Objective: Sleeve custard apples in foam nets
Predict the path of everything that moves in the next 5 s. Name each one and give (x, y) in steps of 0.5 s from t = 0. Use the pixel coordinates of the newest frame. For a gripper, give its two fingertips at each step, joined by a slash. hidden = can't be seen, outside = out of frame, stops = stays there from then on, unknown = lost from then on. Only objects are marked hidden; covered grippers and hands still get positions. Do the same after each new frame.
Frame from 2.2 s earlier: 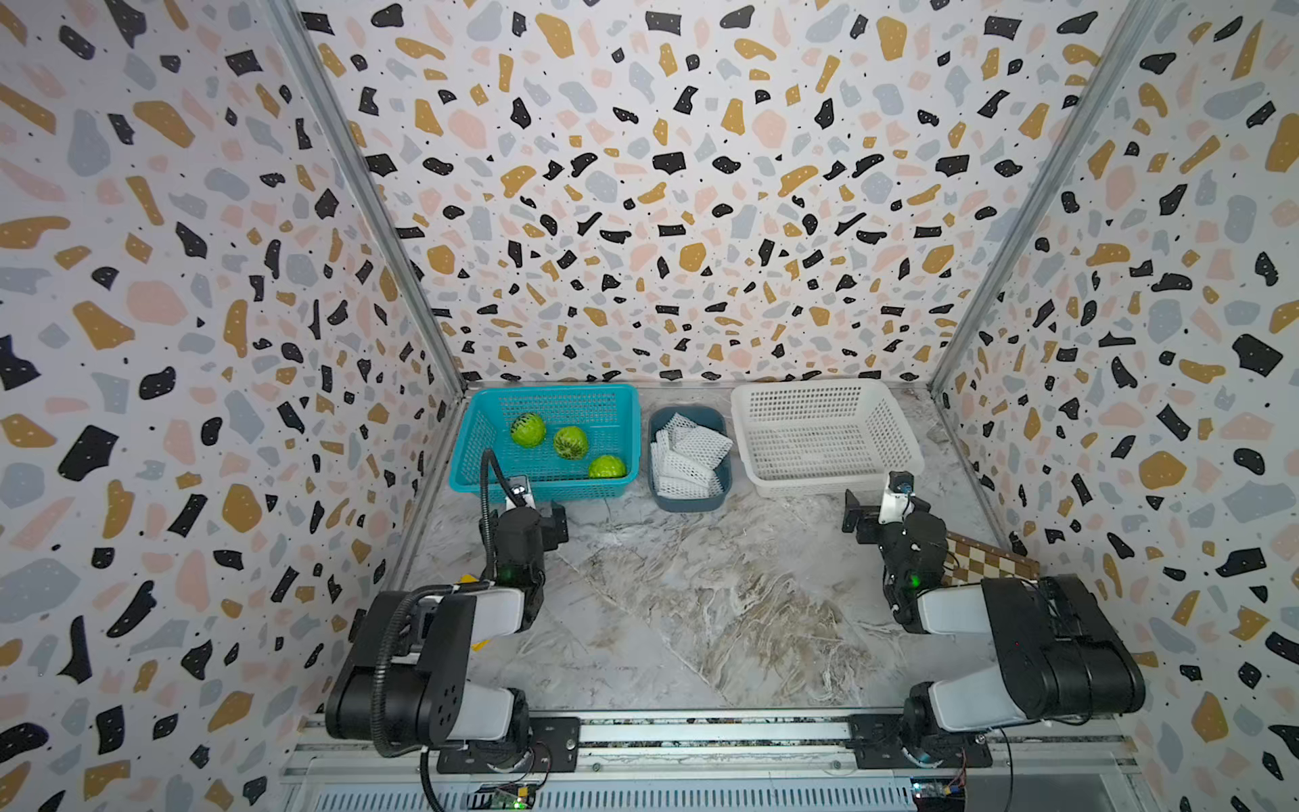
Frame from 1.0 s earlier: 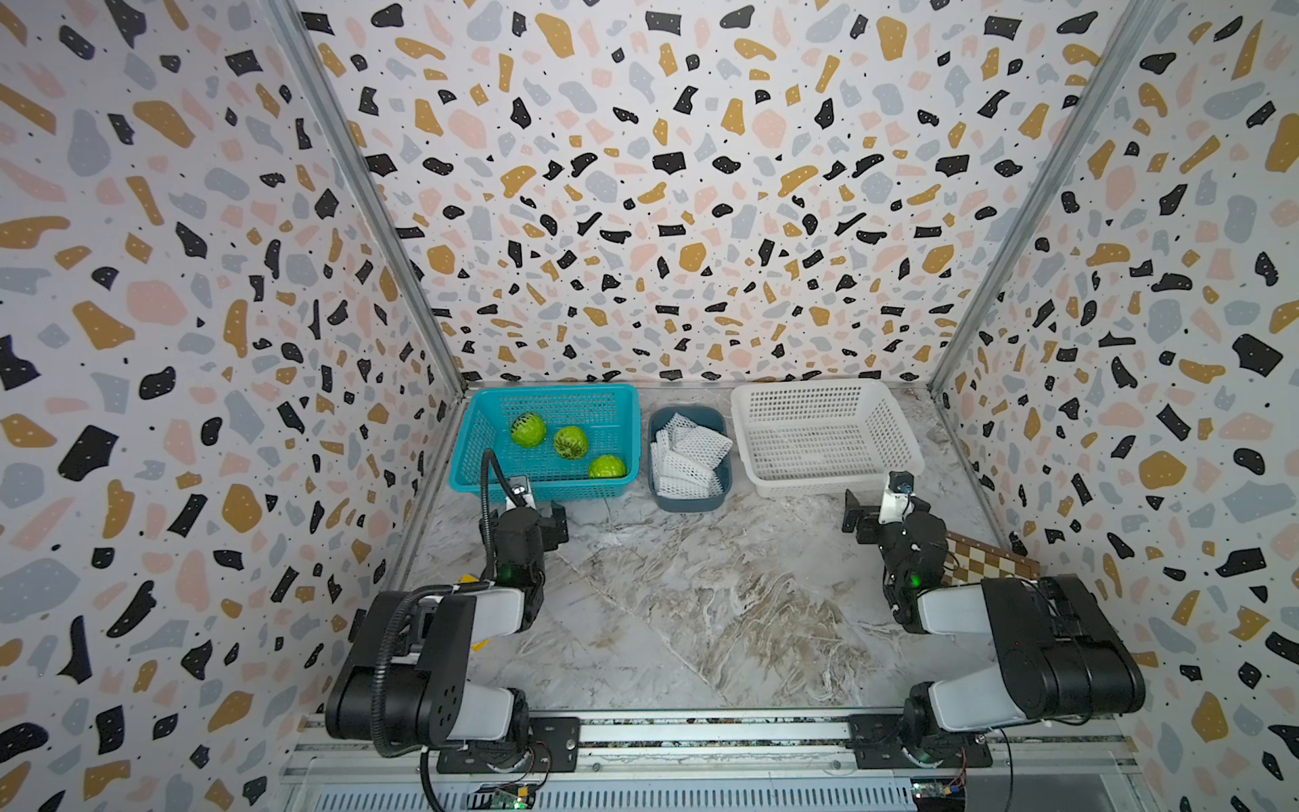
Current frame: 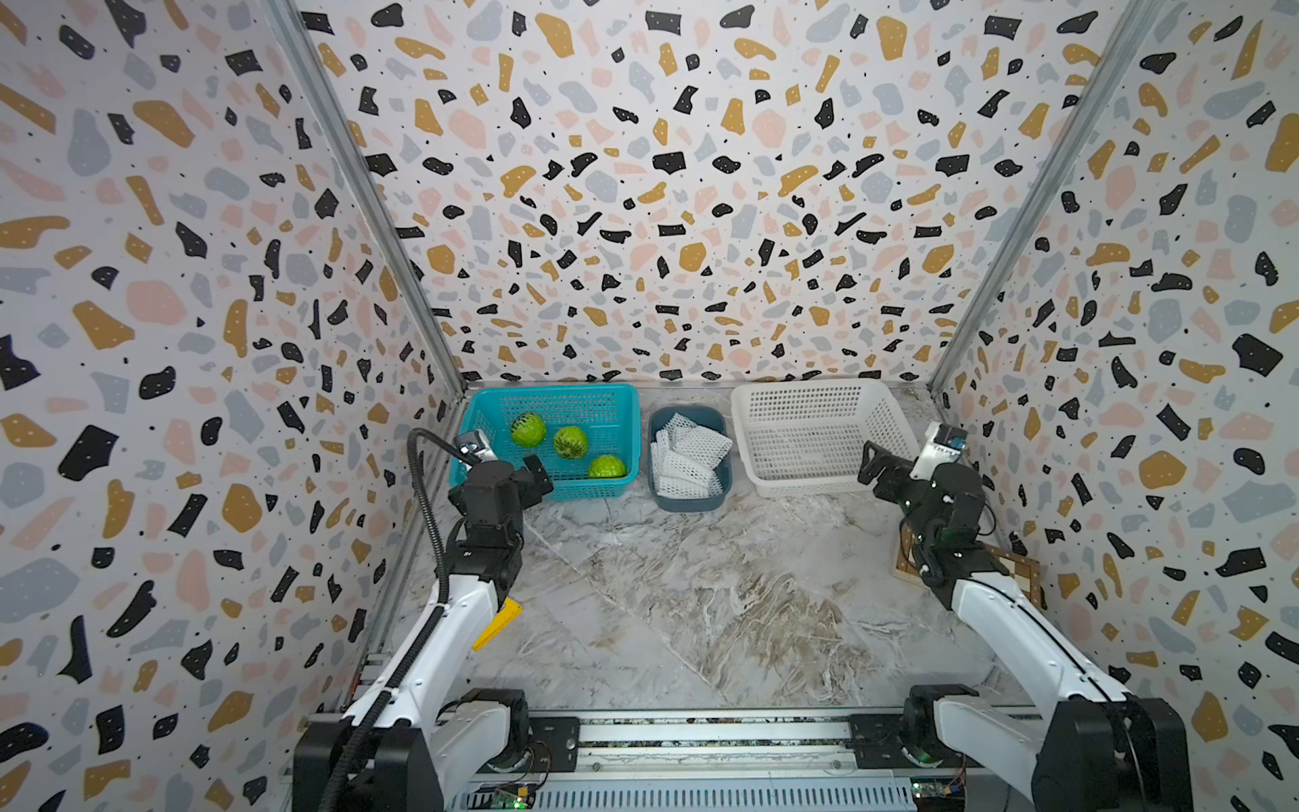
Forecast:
green custard apple: (570, 441) (570, 441) (571, 441) (573, 443) (575, 436) (586, 429) (636, 493) (686, 558) (700, 578) (707, 579) (719, 552)
robot's left gripper: (475, 479)/(528, 455) (517, 447)/(558, 419) (547, 452)/(583, 425) (560, 459)/(590, 433) (571, 452)/(591, 434) (580, 428)/(600, 410) (653, 507)/(669, 498) (684, 571)/(693, 572) (696, 590)/(704, 594) stops
robot's right gripper: (869, 444)/(916, 461) (815, 473)/(849, 491) (785, 500)/(823, 504) (781, 509)/(820, 513) (778, 514)/(818, 519) (769, 511)/(805, 509) (738, 549)/(757, 519) (722, 605)/(722, 548) (697, 621)/(691, 557) (693, 620)/(689, 568) (694, 596)/(695, 556)

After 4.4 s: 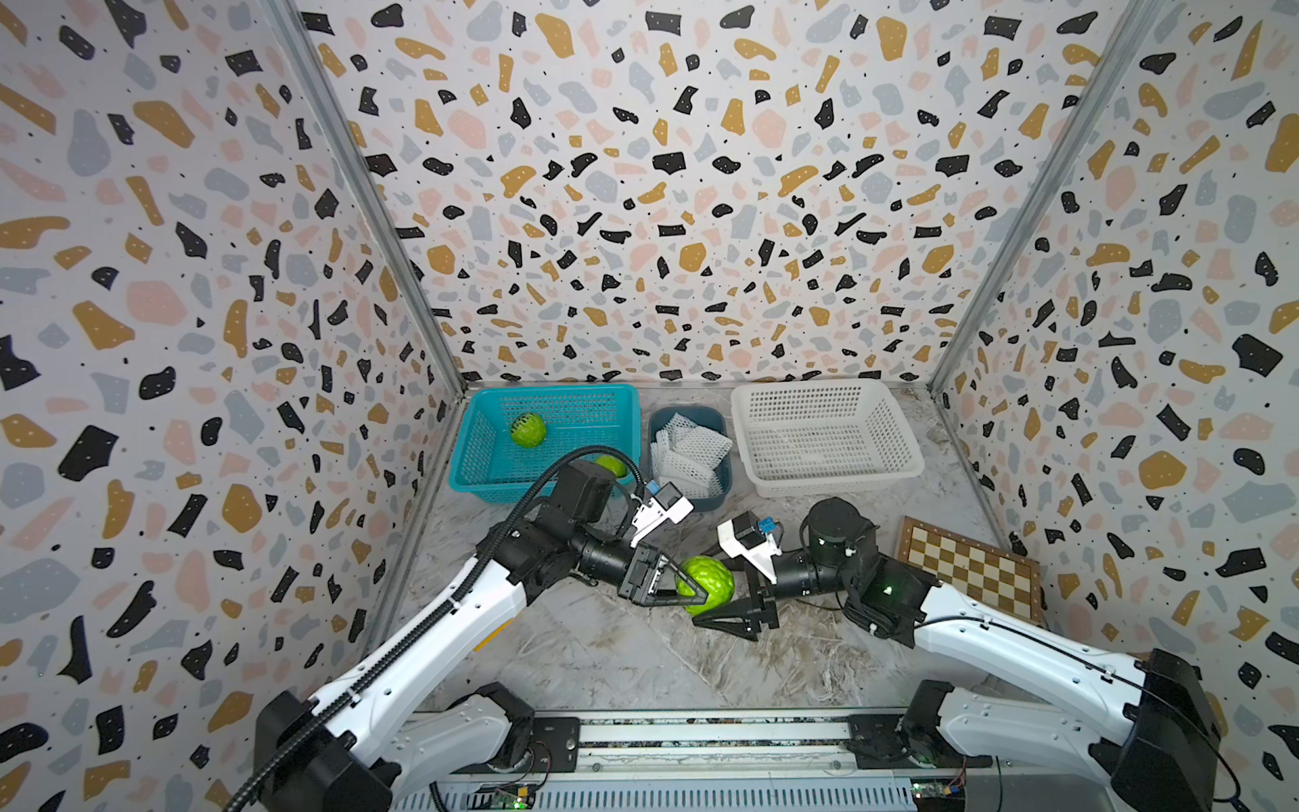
green custard apple: (704, 585) (717, 558) (728, 538) (736, 546) stops
robot's left gripper: (697, 592)/(704, 598) (694, 588)/(706, 598) (651, 570)/(682, 570) (627, 572)/(664, 568) (621, 579)/(660, 573) (620, 584)/(659, 576) (621, 582)/(660, 574) (621, 581)/(659, 571) (616, 575)/(654, 564) stops
robot's right gripper: (694, 621)/(689, 569) (691, 607)/(690, 565) (710, 550)/(726, 522) (725, 565)/(753, 550) (727, 567)/(756, 553) (726, 569)/(756, 557) (723, 569)/(763, 553) (731, 541)/(770, 528) (714, 489)/(741, 484) (700, 485)/(723, 484) (689, 474)/(708, 474)

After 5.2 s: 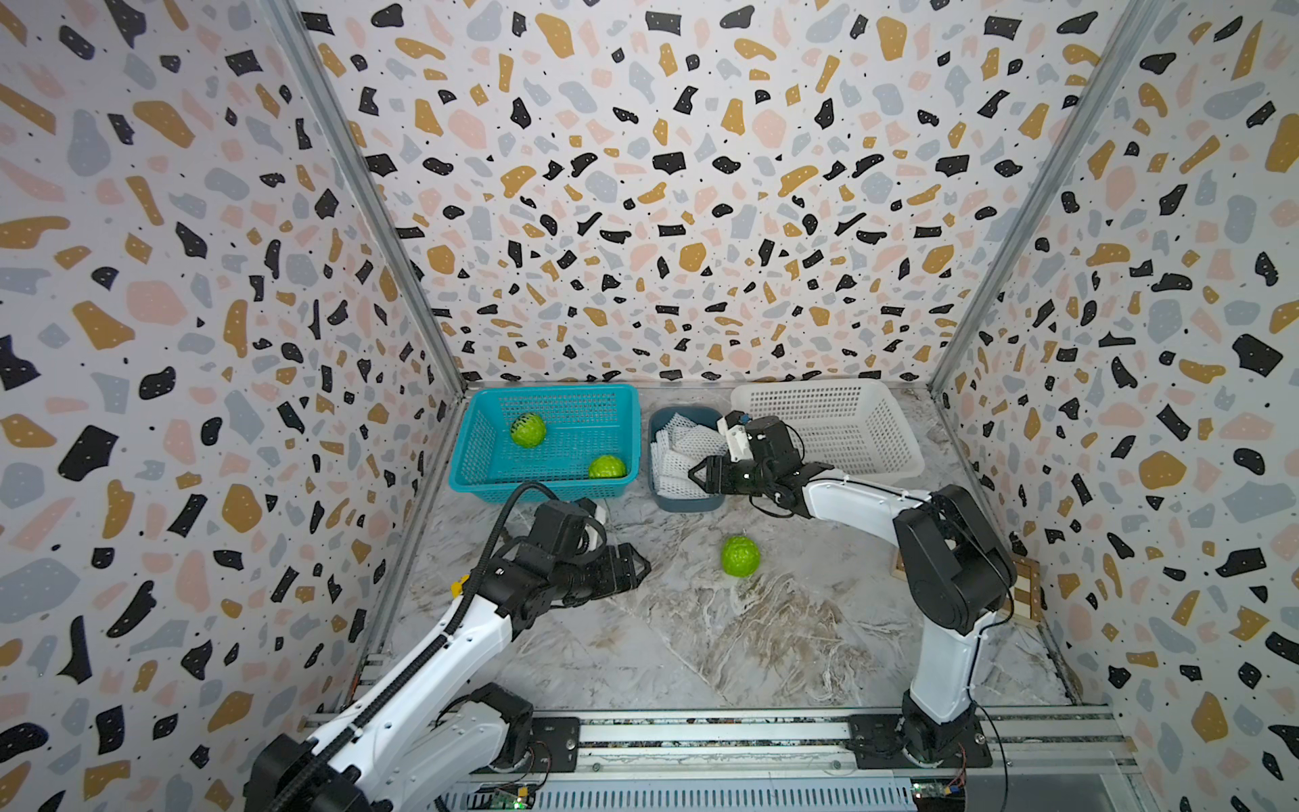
white foam net: (700, 445) (700, 445) (700, 443) (699, 441) (705, 446) (713, 490) (713, 527) (710, 531) (711, 531) (715, 535) (718, 541)
robot's left gripper: (611, 580)/(649, 568) (611, 580)/(649, 568) (611, 580)/(649, 568) (611, 571)/(642, 561) (611, 546)/(645, 536) (640, 520)/(671, 514) (674, 522)/(701, 521) (680, 530)/(705, 530) (687, 530)/(705, 532) stops
robot's right gripper: (689, 473)/(711, 474) (686, 476)/(711, 478) (690, 470)/(699, 471) (686, 461)/(689, 460) (704, 436)/(708, 435) (729, 505)/(731, 503) (732, 532)/(734, 529) (730, 532)/(732, 530) (730, 530)/(731, 528) (734, 526)/(736, 524) (734, 538)/(734, 536)

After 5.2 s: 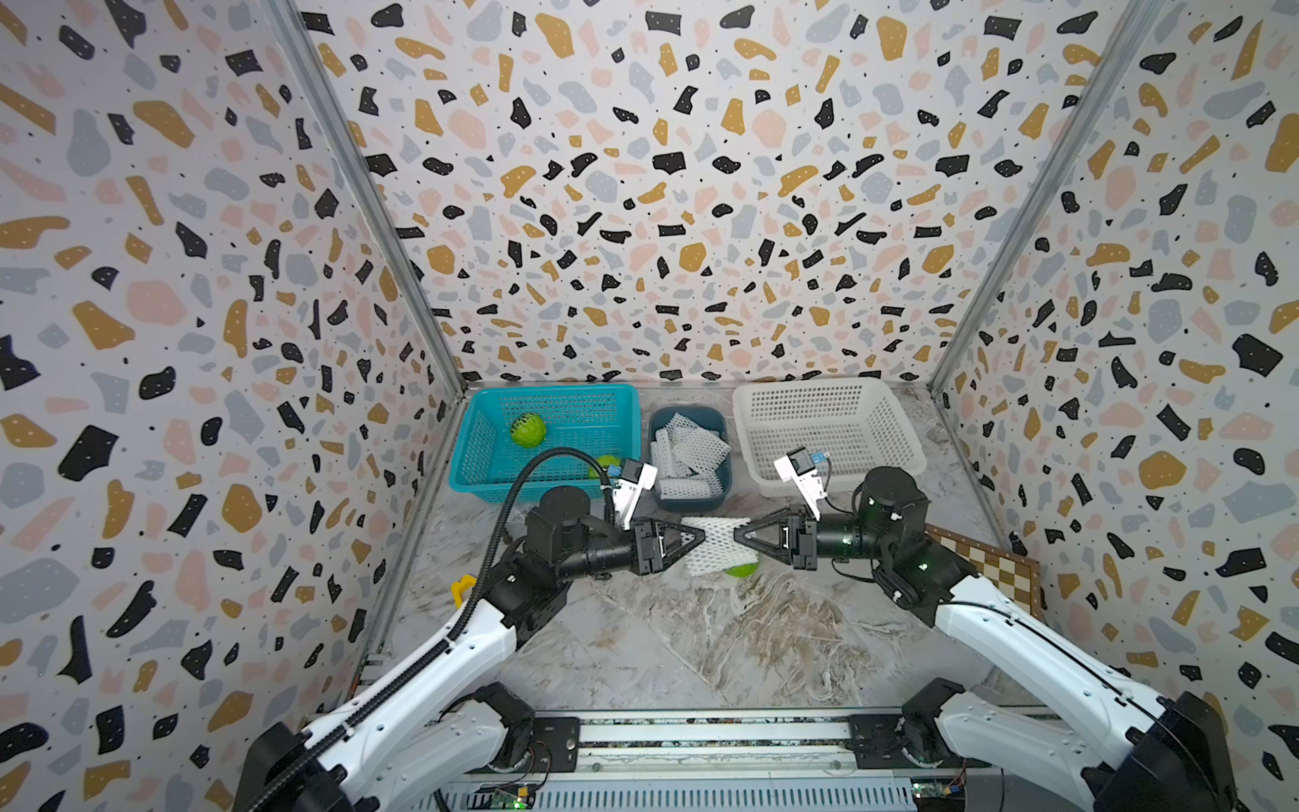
white foam net: (718, 544) (729, 534) (727, 534) (725, 534) (735, 512) (761, 489) (760, 490) (756, 492) (748, 493) (745, 488) (743, 482)
robot's left gripper: (693, 534)/(704, 536) (701, 539)/(712, 541) (707, 540)/(716, 541) (710, 541)/(710, 541) (719, 520)/(720, 520) (743, 499)/(743, 499) (748, 501)/(748, 501) (739, 499)/(739, 500) (730, 504)/(731, 505) stops
robot's right gripper: (735, 534)/(735, 532) (744, 519)/(744, 518) (744, 518)/(744, 517) (753, 514)/(757, 508) (790, 514)/(795, 519) (772, 501)/(765, 499) (763, 519)/(743, 503) (750, 513)/(732, 501) (762, 512)/(739, 498) (750, 512)/(727, 501) (740, 505)/(722, 504)

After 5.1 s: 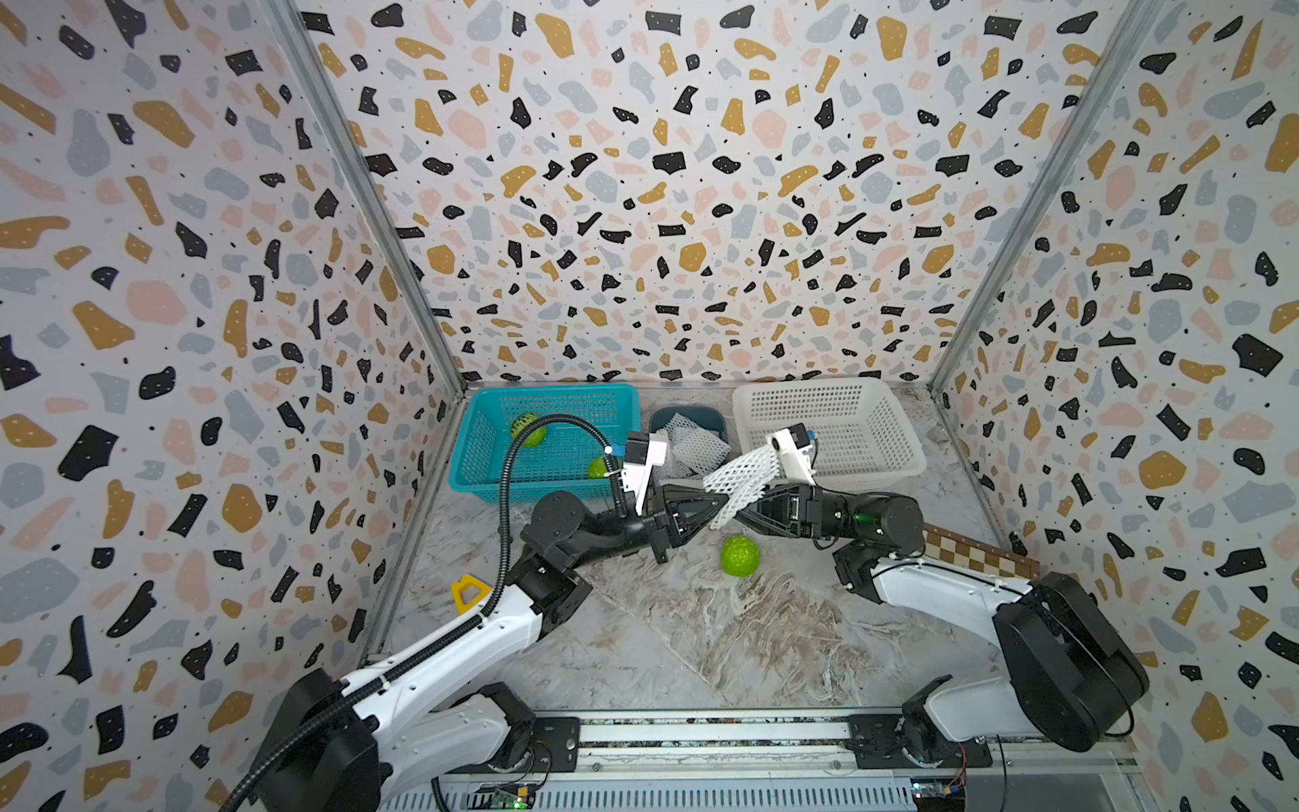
white foam net: (743, 481) (733, 485) (725, 503) (730, 522) (728, 531) (727, 530) (730, 530) (740, 517) (745, 515) (746, 523) (743, 529)
robot's left gripper: (728, 499)/(728, 499) (721, 506)/(721, 506) (715, 517)/(716, 518) (714, 523)/(714, 524) (716, 531)/(716, 532) (712, 525)/(712, 526) (713, 527)/(713, 527) (717, 524)/(717, 524) (719, 526)/(719, 525) (720, 537)/(721, 537) (723, 543)/(724, 543)
robot's right gripper: (739, 504)/(721, 504) (743, 497)/(727, 496) (751, 492)/(734, 491) (756, 494)/(739, 492) (752, 506)/(741, 505) (759, 510)/(749, 508) (757, 506)/(756, 506) (768, 496)/(767, 496) (780, 499)/(779, 499) (777, 512)/(776, 513) (770, 524)/(770, 525)

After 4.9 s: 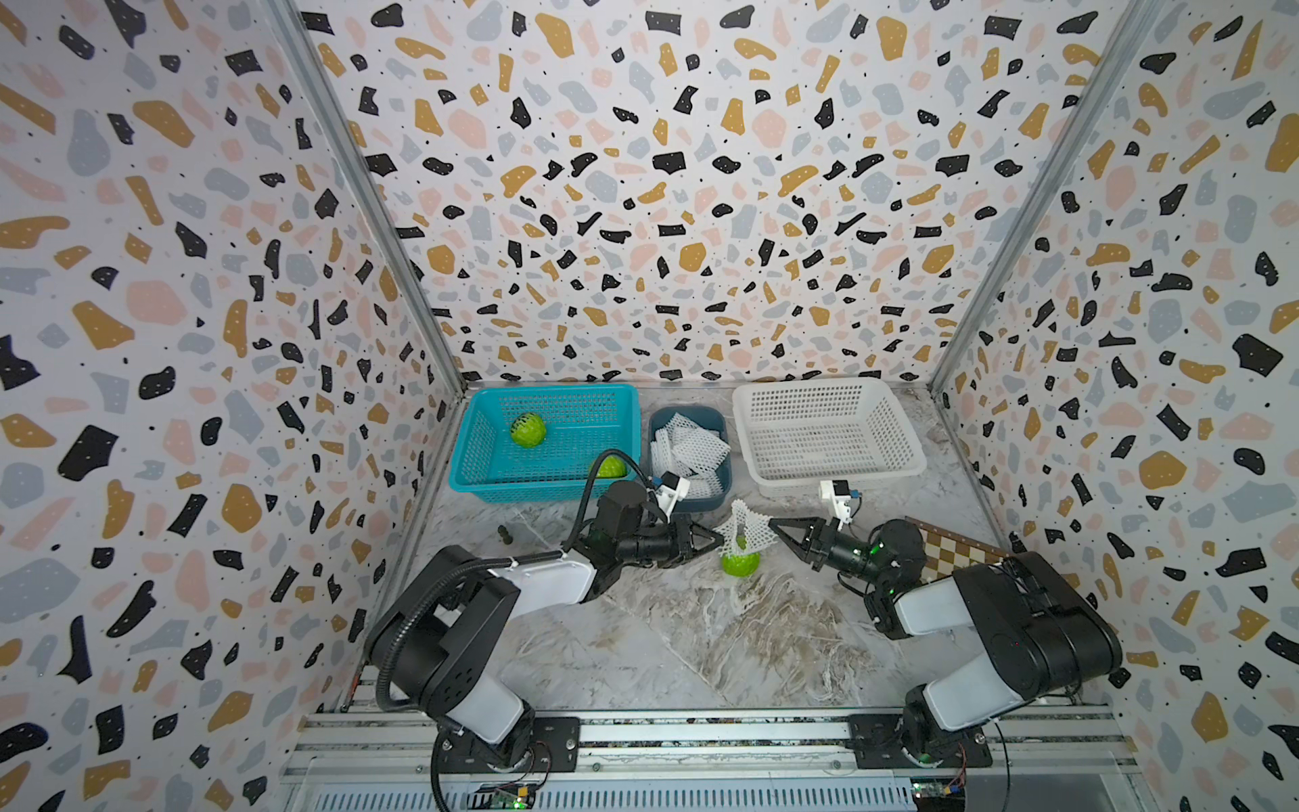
robot's left gripper: (723, 542)/(724, 542) (726, 546)/(726, 545) (721, 548)/(722, 548) (721, 551)/(722, 551) (721, 556)/(722, 555) (723, 549)/(724, 549) (719, 563)/(719, 562) (721, 558)/(722, 557) (718, 566)/(718, 565) stops
robot's right gripper: (771, 522)/(771, 522) (768, 532)/(768, 532) (768, 537)/(768, 538) (768, 544)/(768, 544) (768, 547)/(768, 548) (768, 540)/(768, 540) (769, 549)/(769, 549) (767, 546)/(767, 546) (765, 547)/(766, 547) (760, 546)/(764, 551) (770, 540)/(780, 549)

